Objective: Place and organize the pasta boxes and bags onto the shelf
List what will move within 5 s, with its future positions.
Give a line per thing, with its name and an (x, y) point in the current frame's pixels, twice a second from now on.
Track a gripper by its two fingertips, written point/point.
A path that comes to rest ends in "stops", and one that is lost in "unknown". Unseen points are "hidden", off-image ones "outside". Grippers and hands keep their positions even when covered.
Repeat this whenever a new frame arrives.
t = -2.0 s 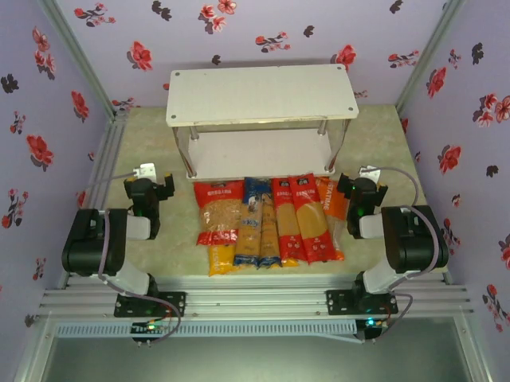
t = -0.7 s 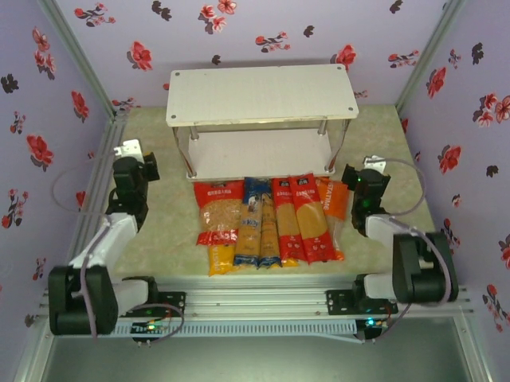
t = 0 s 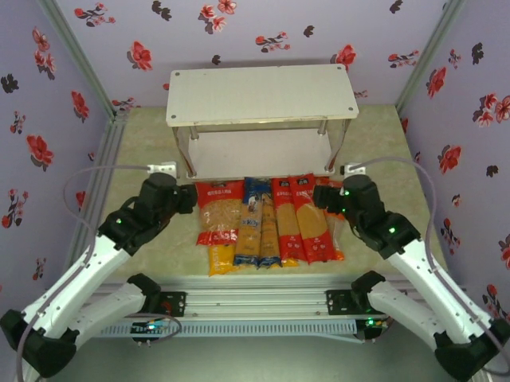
red bag of short pasta: (219, 213) (219, 213) (219, 213) (219, 213) (219, 213) (220, 212) (221, 210) (222, 209) (226, 205) (232, 187) (228, 149)
robot's left gripper: (180, 188)/(191, 187) (194, 209)/(208, 208) (201, 214)/(216, 213) (196, 223)/(214, 220) (199, 221)/(218, 217) (203, 220)/(223, 218) (214, 218)/(221, 217) (221, 215)/(221, 215) (227, 202)/(228, 202) (230, 181)/(231, 181) (229, 154)/(230, 154)
robot's right gripper: (321, 187)/(345, 188) (309, 217)/(334, 217) (304, 225)/(329, 225) (299, 220)/(326, 221) (294, 215)/(323, 216) (293, 214)/(322, 215) (291, 213)/(321, 213) (291, 213)/(321, 213) (291, 209)/(321, 209) (291, 208)/(320, 208) (290, 205)/(319, 205)

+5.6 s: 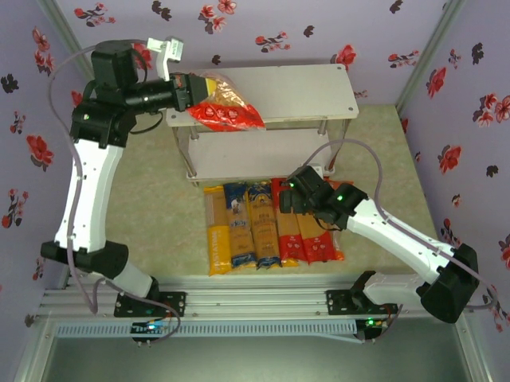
red bag of short pasta: (223, 102) (215, 74) (210, 73) (205, 85) (200, 89) (195, 94) stops
robot's left gripper: (213, 84)/(213, 84) (206, 55)/(206, 55) (200, 56)/(200, 56) (196, 81)/(196, 81) (183, 82)/(182, 82) (174, 82)/(169, 75) (150, 66)/(160, 58) (153, 109)/(174, 108) (157, 101)/(163, 100) (186, 139)/(194, 142) (238, 203)/(247, 207)
robot's right gripper: (287, 199)/(317, 198) (283, 198)/(312, 196) (282, 197)/(311, 195) (280, 197)/(309, 194) (280, 196)/(310, 194) (280, 196)/(309, 194) (280, 196)/(310, 194) (282, 195)/(311, 193) (284, 193)/(312, 192) (326, 204)/(350, 209) (337, 219)/(358, 230)

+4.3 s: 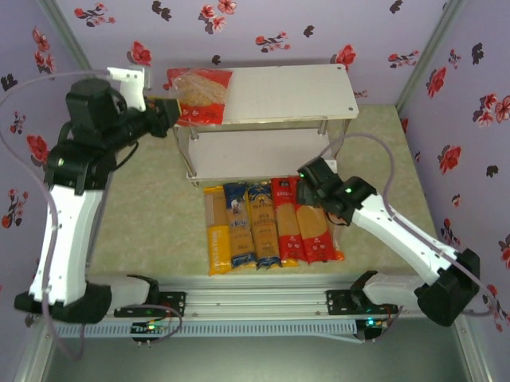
orange bag of short pasta: (320, 219) (320, 219) (320, 219) (320, 219) (322, 217) (329, 219) (363, 215) (393, 186) (402, 136) (389, 97) (355, 90)
red spaghetti pack: (312, 218) (312, 218) (312, 218) (312, 218) (312, 218) (316, 223) (320, 232) stops
robot's left gripper: (168, 100)/(177, 101) (231, 191)/(240, 196) (241, 203)/(250, 207) (241, 201)/(251, 205) (238, 200)/(250, 204) (235, 203)/(254, 209) (234, 200)/(253, 206) (231, 198)/(250, 204) (228, 193)/(248, 199) (226, 191)/(246, 196) (223, 188)/(242, 193)
robot's right gripper: (304, 192)/(329, 193) (337, 217)/(360, 226) (333, 214)/(353, 227) (325, 209)/(343, 224) (327, 211)/(334, 216) (338, 216)/(340, 217) (357, 205)/(359, 206) (390, 177)/(392, 178) (421, 125)/(424, 126) (397, 67)/(400, 67) (353, 57)/(355, 57)

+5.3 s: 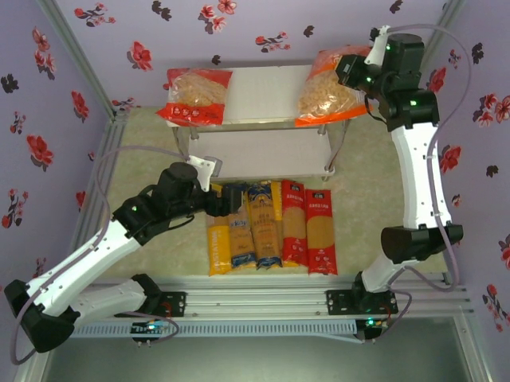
orange bag of short pasta: (335, 86) (328, 86) (323, 90) (322, 89) stops
robot's left gripper: (221, 188)/(241, 193) (219, 189)/(239, 194) (218, 190)/(238, 195) (218, 190)/(238, 195) (217, 190)/(237, 194) (214, 190)/(234, 194) (212, 191)/(234, 196) (208, 191)/(228, 195) (199, 196)/(218, 199) (195, 198)/(215, 201) (184, 190)/(208, 192)
robot's right gripper: (341, 62)/(342, 63) (333, 58)/(334, 58) (336, 74)/(344, 78) (331, 79)/(359, 92) (330, 65)/(356, 81) (323, 54)/(346, 71) (327, 52)/(350, 69) (338, 42)/(368, 55) (314, 81)/(328, 82) (317, 104)/(332, 105) (318, 106)/(337, 107)

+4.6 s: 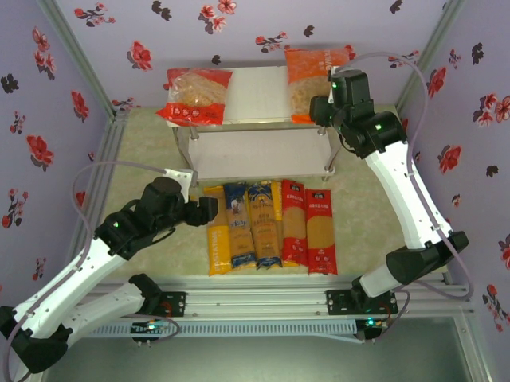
blue spaghetti pack with gold crest: (264, 224) (264, 224) (264, 224) (264, 224) (264, 224) (264, 224) (264, 224) (264, 224) (267, 225) (276, 221) (280, 184)
robot's left gripper: (194, 198)/(215, 201) (182, 191)/(208, 193) (186, 213)/(208, 216) (178, 226)/(200, 223) (174, 226)/(198, 223) (173, 227)/(197, 223) (173, 227)/(197, 223) (173, 228)/(197, 225) (173, 228)/(198, 225) (175, 211)/(201, 209) (171, 203)/(198, 201)
robot's right gripper: (318, 105)/(333, 105) (315, 106)/(339, 107) (312, 124)/(338, 120) (274, 220)/(297, 213) (255, 227)/(281, 225) (254, 237)/(279, 235) (253, 235)/(278, 235) (258, 237)/(276, 236) (265, 237)/(274, 237) (274, 237)/(283, 235) (283, 206)/(292, 203)

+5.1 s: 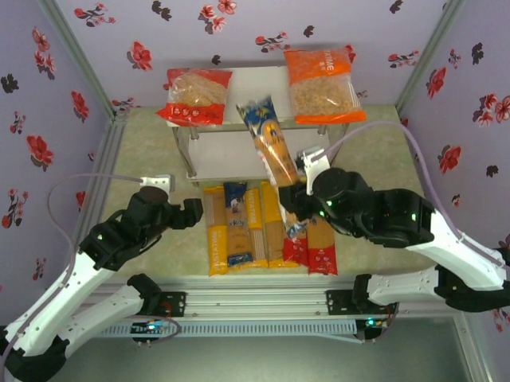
blue spaghetti pack with gold crest: (278, 166) (273, 56) (261, 68) (265, 68) (269, 68) (270, 72) (269, 84) stops
robot's left gripper: (169, 202)/(197, 201) (166, 198)/(194, 197) (164, 199)/(193, 199) (164, 199)/(194, 200) (163, 200)/(193, 200) (162, 202)/(192, 202) (160, 202)/(190, 202) (162, 206)/(191, 206) (185, 222)/(213, 224) (209, 233)/(237, 234) (218, 236)/(247, 236)
robot's right gripper: (281, 188)/(290, 184) (272, 82)/(283, 80) (263, 88)/(272, 86) (267, 86)/(276, 84) (269, 83)/(278, 82) (269, 82)/(278, 82) (264, 82)/(279, 82) (262, 77)/(278, 78) (303, 103)/(329, 102) (317, 193)/(340, 193) (302, 220)/(325, 222)

